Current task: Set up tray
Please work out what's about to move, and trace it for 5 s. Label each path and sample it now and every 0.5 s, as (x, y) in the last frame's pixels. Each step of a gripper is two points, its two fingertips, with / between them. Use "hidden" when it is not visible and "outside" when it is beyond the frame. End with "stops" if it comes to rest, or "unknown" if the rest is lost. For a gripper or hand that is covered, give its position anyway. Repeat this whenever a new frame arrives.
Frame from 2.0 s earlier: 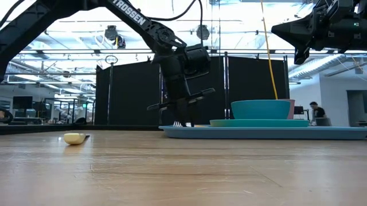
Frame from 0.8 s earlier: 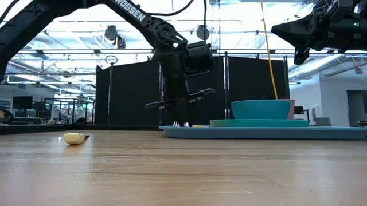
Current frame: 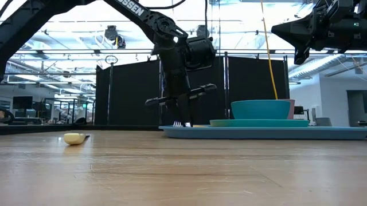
robot's left gripper: (185, 128)/(190, 127) (181, 115)/(187, 114) (143, 101)/(150, 101) (107, 95)/(115, 96) (100, 69)/(110, 69) (87, 81)/(97, 81) (100, 112)/(110, 111) (90, 119)/(100, 118) (85, 128)/(94, 126) (73, 130)/(94, 126) (69, 130)/(89, 127)

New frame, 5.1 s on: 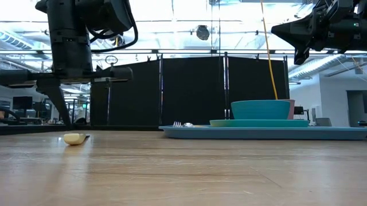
knife with cream handle: (76, 138) (76, 138) (72, 138) (86, 137) (107, 129) (129, 113) (154, 93) (167, 82) (180, 88) (193, 107) (198, 116)
robot's left gripper: (69, 130)/(89, 127) (73, 142)/(93, 138) (74, 142)/(87, 139) (82, 140)/(87, 139) (99, 132)/(104, 130) (123, 116)/(127, 114) (150, 95)/(153, 94) (164, 81)/(167, 80) (181, 85)/(183, 83) (192, 105)/(195, 104) (192, 116)/(196, 115)

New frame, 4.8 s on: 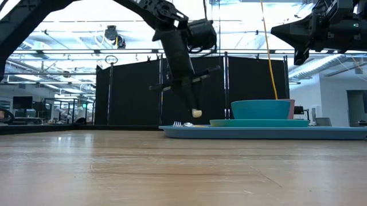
knife with cream handle: (196, 113) (200, 122) (201, 123) (202, 125) stops
robot's left gripper: (193, 112)/(196, 111) (196, 121)/(199, 119) (199, 124)/(202, 123) (200, 127)/(204, 126) (203, 131)/(206, 130) stops

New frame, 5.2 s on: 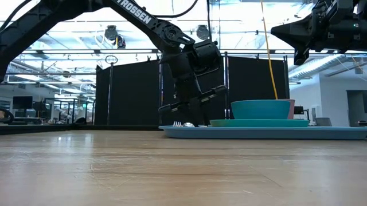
robot's left gripper: (200, 132)/(206, 130) (200, 132)/(206, 129) (200, 132)/(206, 129) (200, 132)/(210, 128) (202, 131)/(210, 128) (203, 131)/(211, 128) (199, 126)/(207, 123) (193, 109)/(201, 106) (183, 65)/(191, 62) (203, 32)/(211, 27) outside

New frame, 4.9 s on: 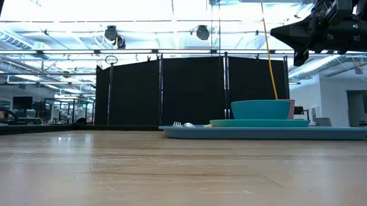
robot's left gripper: outside outside outside (134, 47)/(133, 40) (101, 37)/(98, 29) (98, 39)/(97, 33) stops

